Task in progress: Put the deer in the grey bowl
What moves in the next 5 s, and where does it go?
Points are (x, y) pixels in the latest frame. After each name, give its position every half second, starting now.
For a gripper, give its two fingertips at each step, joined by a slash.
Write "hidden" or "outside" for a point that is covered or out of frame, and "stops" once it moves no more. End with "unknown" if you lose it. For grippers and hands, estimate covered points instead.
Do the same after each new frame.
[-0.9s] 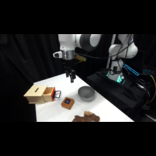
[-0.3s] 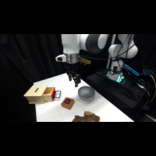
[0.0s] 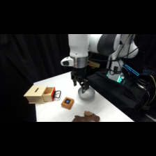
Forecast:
brown plush deer: (85, 119) (85, 119) (85, 119) (85, 119) (85, 119) (83, 119) (79, 116) (79, 106) (79, 96) (80, 86) (83, 88)
black robot gripper: (75, 86)/(83, 93) (79, 97)/(87, 104) (82, 108)/(91, 116) (85, 116)/(93, 123) (85, 118)/(91, 123) (86, 119)/(88, 121) (85, 115)/(87, 117) (84, 104)/(87, 107) (84, 93)/(86, 95) (83, 83)/(85, 84) (85, 86)/(87, 87)

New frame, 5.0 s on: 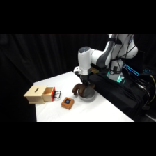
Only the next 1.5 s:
black robot gripper: (85, 86)/(87, 87) (84, 85)/(88, 89) (81, 81)/(88, 86) (80, 77)/(88, 82)

